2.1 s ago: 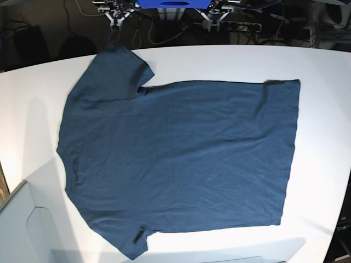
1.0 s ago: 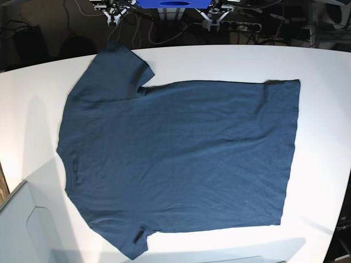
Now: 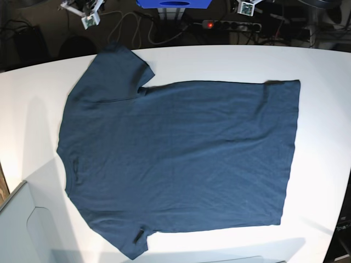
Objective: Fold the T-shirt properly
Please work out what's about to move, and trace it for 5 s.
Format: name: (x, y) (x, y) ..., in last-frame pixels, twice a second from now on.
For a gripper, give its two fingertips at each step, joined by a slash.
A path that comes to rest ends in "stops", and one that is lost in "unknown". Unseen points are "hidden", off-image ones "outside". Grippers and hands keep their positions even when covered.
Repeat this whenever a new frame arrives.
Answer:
dark blue T-shirt: (170, 152) (170, 152) (170, 152) (170, 152) (170, 152) (170, 152) (170, 152) (170, 152) (170, 152) (170, 148) (169, 141)
robot's left gripper: (238, 12)/(238, 12) (271, 42)/(257, 40) (302, 72)/(287, 76) (313, 76)/(300, 82) (307, 79)/(295, 85) (301, 82)/(300, 83) (300, 82)/(300, 82) (300, 81)/(300, 81) (300, 81)/(300, 81) (300, 74)/(300, 74) (300, 65)/(300, 65)
robot's right gripper: (94, 16)/(93, 16) (85, 38)/(76, 40) (90, 47)/(71, 51) (90, 47)/(71, 51) (90, 47)/(71, 51) (90, 47)/(71, 52) (105, 65)/(86, 70) (103, 66)/(85, 70) (93, 71)/(92, 71) (85, 77)/(84, 77) (79, 63)/(78, 63)

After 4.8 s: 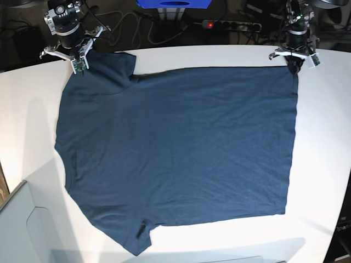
dark blue T-shirt: (169, 144) (169, 136) (170, 142) (170, 154) (171, 162) (172, 167) stops
robot's left gripper: (300, 69)/(299, 70) (299, 58)/(298, 59) (307, 77)/(306, 77) (309, 93)/(308, 93) (313, 117)/(313, 117) (307, 126)/(306, 127) (307, 130)/(307, 131) (307, 130)/(307, 131) (320, 123)/(308, 130) (312, 104)/(301, 111) (304, 110)/(293, 117)
robot's right gripper: (77, 69)/(76, 70) (82, 56)/(81, 56) (79, 89)/(78, 89) (75, 123)/(74, 123) (72, 151)/(71, 151) (71, 167)/(71, 167) (80, 170)/(79, 170) (83, 167)/(79, 168) (90, 164)/(65, 168) (90, 145)/(65, 149) (81, 145)/(56, 149)

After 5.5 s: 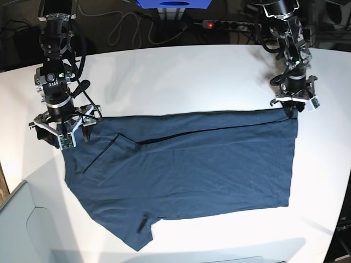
dark blue T-shirt: (172, 167) (172, 167) (171, 166) (168, 163) (167, 175) (167, 171) (170, 157) (169, 147) (168, 131) (167, 121) (166, 119)
robot's left gripper: (304, 109)/(296, 114) (299, 111)/(299, 112) (300, 111)/(299, 112) (300, 112)/(299, 113) (309, 133)/(308, 133) (311, 136)/(310, 136) (306, 111)/(305, 111) (305, 94)/(304, 94) (304, 71)/(303, 71) (301, 61)/(300, 61) (307, 57)/(297, 62)
robot's right gripper: (78, 146)/(53, 150) (63, 142)/(41, 147) (61, 136)/(48, 138) (53, 136)/(52, 136) (43, 166)/(42, 166) (51, 164)/(50, 164) (54, 136)/(53, 136) (44, 120)/(44, 120) (48, 94)/(47, 95) (46, 86)/(46, 87) (50, 82)/(34, 91)

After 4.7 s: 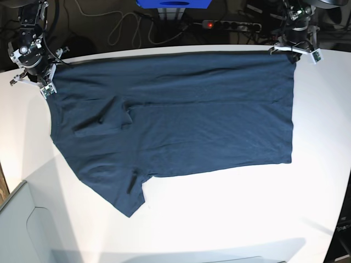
dark blue T-shirt: (166, 119) (166, 119) (166, 119) (166, 119) (166, 119) (166, 119) (166, 119) (166, 119) (165, 116) (164, 110) (162, 104)
robot's left gripper: (301, 60)/(300, 60) (314, 65)/(302, 71) (334, 118)/(320, 127) (318, 153)/(305, 162) (301, 161)/(287, 168) (294, 162)/(294, 162) (294, 160)/(294, 161) (294, 160)/(294, 160) (295, 160)/(294, 161) (304, 147)/(304, 147) (299, 127)/(299, 127)
robot's right gripper: (44, 85)/(43, 85) (42, 95)/(23, 103) (75, 170)/(55, 178) (95, 198)/(77, 199) (88, 187)/(71, 188) (84, 192)/(67, 193) (85, 181)/(68, 182) (91, 180)/(89, 180) (72, 183)/(71, 184) (73, 158)/(72, 159) (73, 139)/(72, 139)

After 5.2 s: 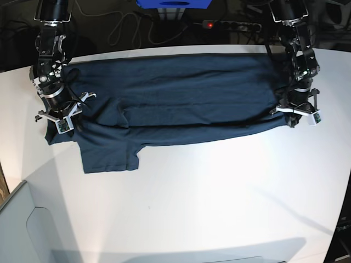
robot's left gripper: (298, 126)/(298, 126) (297, 124)/(296, 124) (298, 126)/(297, 126) (298, 126)/(297, 126) (301, 133)/(300, 134) (300, 133)/(299, 133) (300, 133)/(299, 133) (299, 133)/(299, 133) (299, 133)/(299, 133) (301, 137)/(301, 137) (300, 136)/(299, 136)
robot's right gripper: (75, 135)/(69, 137) (81, 157)/(56, 165) (93, 161)/(75, 166) (86, 163)/(85, 163) (83, 165)/(82, 166) (96, 177)/(75, 179) (95, 167)/(75, 168) (82, 159)/(81, 159) (78, 157)/(77, 158) (84, 132)/(83, 132) (96, 123)/(74, 132)

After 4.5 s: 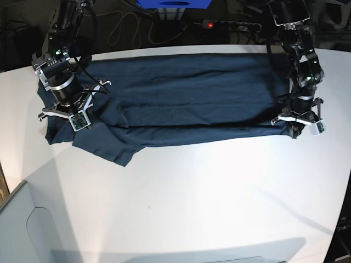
robot's left gripper: (301, 137)/(301, 137) (300, 136)/(299, 136) (300, 136)/(299, 137) (303, 143)/(303, 143) (306, 146)/(306, 146) (304, 139)/(303, 139) (303, 138)/(303, 138) (302, 133)/(301, 134) (305, 136)/(304, 136) (302, 124)/(301, 124) (298, 111)/(297, 111)
robot's right gripper: (84, 132)/(83, 132) (96, 123)/(74, 132) (83, 126)/(82, 126) (64, 137)/(63, 137) (52, 121)/(51, 121) (65, 111)/(58, 114) (83, 98)/(63, 106) (72, 102)/(71, 103) (59, 112)/(59, 112) (59, 111)/(59, 111) (61, 108)/(60, 108)

